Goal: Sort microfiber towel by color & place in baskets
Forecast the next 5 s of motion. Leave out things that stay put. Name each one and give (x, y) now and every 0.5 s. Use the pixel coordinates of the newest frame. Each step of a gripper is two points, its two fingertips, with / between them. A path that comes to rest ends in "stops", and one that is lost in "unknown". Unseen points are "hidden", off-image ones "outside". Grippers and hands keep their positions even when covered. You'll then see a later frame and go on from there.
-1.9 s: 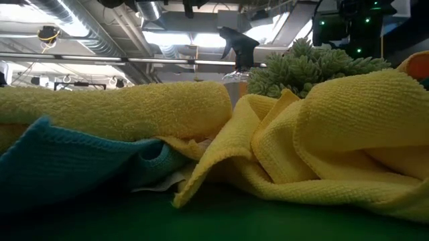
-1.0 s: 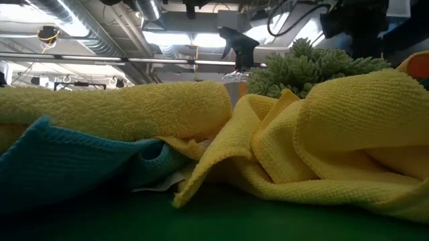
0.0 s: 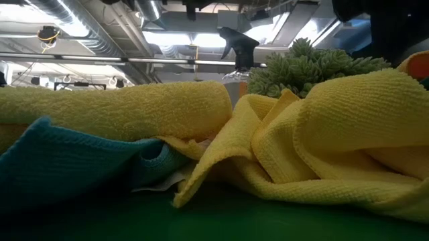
light green towel: hidden hidden hidden hidden (379, 90) (345, 67) (320, 42) (295, 33) (258, 33) (251, 33) (247, 35)
robot's left gripper: outside outside outside outside outside outside (189, 1)/outside (186, 6)/outside outside (230, 5)/outside (236, 17)/(242, 11)
robot's right gripper: (379, 50)/(388, 63) (382, 91)/(393, 94) (387, 103)/(397, 104) (389, 109)/(391, 109) (384, 92)/(385, 92) (341, 21)/(341, 21) outside outside outside outside outside

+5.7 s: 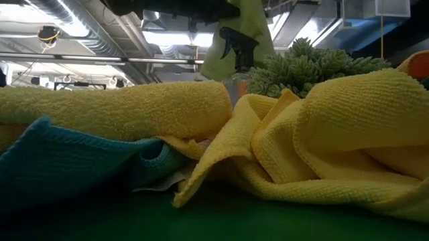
light green towel: (240, 37) (195, 25) (143, 34) (105, 70) hidden hidden hidden hidden hidden hidden hidden
robot's left gripper: (239, 12)/(239, 12) outside outside (119, 44)/(119, 44) (106, 86)/(106, 86) (93, 108)/(93, 108) (94, 104)/(97, 105) (107, 74)/(115, 74) (94, 69)/(103, 68) (75, 79)/(84, 75) (111, 52)/(114, 39)
robot's right gripper: outside outside outside outside outside outside outside outside outside outside outside/(291, 2)

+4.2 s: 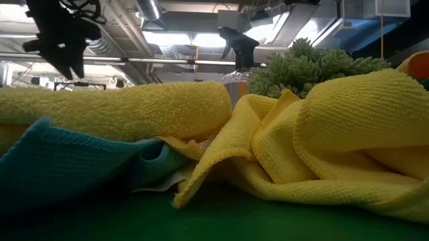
fluffy yellow towel: (114, 117) (114, 117) (114, 117) (114, 117) (114, 118) (114, 118) (113, 118) (106, 89) (123, 48) (148, 19) (167, 23)
teal towel: (77, 166) (77, 166) (77, 166) (77, 166) (77, 166) (77, 166) (77, 166) (91, 155) (102, 156) (107, 159) (107, 159)
robot's left gripper: (72, 79)/(81, 78) (87, 73)/(94, 64) (113, 44)/(114, 29) (115, 54)/(108, 34) (113, 85)/(100, 66) (104, 132)/(89, 121) (97, 123)/(96, 122) (133, 46)/(133, 45) outside outside outside
robot's right gripper: outside outside outside/(297, 9) (325, 15)/(319, 27) (339, 5)/(329, 18) stops

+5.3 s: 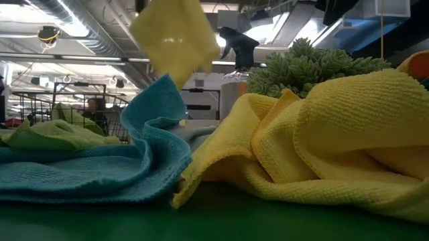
fluffy yellow towel: (174, 37) (162, 71) (163, 99) (171, 119) (164, 126) stops
robot's left gripper: outside (171, 34)/(171, 34) (184, 72)/(184, 72) (187, 108)/(187, 108) (171, 122)/(171, 122) (168, 123)/(172, 124) (173, 109)/(180, 111) (177, 85)/(182, 87) (192, 73)/(197, 72) (199, 67)/(203, 67) (200, 67)/(203, 66)
robot's right gripper: (338, 5)/(329, 19) (338, 5)/(329, 19) (338, 5)/(329, 19) (338, 5)/(329, 19) (338, 5)/(329, 19) (338, 5)/(329, 19) (339, 5)/(329, 19) outside/(344, 11) (395, 48)/(379, 58) (408, 93)/(389, 100) (398, 91)/(376, 97)

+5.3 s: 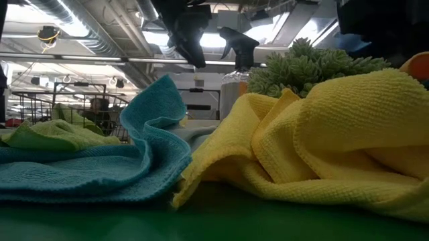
orange towel: (420, 76) (421, 77) (409, 74) (373, 59) (331, 42) (365, 54) (357, 68) (342, 76) hidden hidden hidden
robot's left gripper: (200, 67)/(203, 66) (200, 66)/(204, 66) (198, 58)/(201, 56) (197, 12)/(197, 3) outside stops
robot's right gripper: (416, 95)/(388, 102) (416, 110)/(405, 112) (410, 70)/(408, 71) (362, 2)/(361, 2) outside outside (344, 20)/(344, 20) (340, 27)/(340, 27) (349, 66)/(349, 66) (346, 114)/(346, 114) (351, 144)/(351, 144)

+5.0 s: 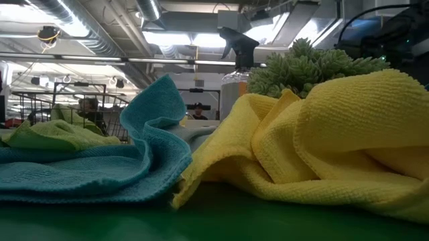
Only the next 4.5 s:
teal towel: (107, 159) (107, 159) (107, 159) (107, 159) (107, 159) (107, 159) (107, 159) (107, 159) (108, 158) (113, 152)
robot's left gripper: outside outside outside outside (113, 60)/(113, 48) (125, 59)/(125, 44) (136, 83)/(138, 70) (145, 107)/(147, 96) (156, 131)/(159, 124) (163, 104)/(163, 104)
robot's right gripper: (351, 144)/(351, 144) (337, 139)/(339, 139) (334, 138)/(340, 140) (332, 134)/(340, 137) (332, 118)/(340, 123) (332, 98)/(339, 104) (333, 86)/(340, 93) stops

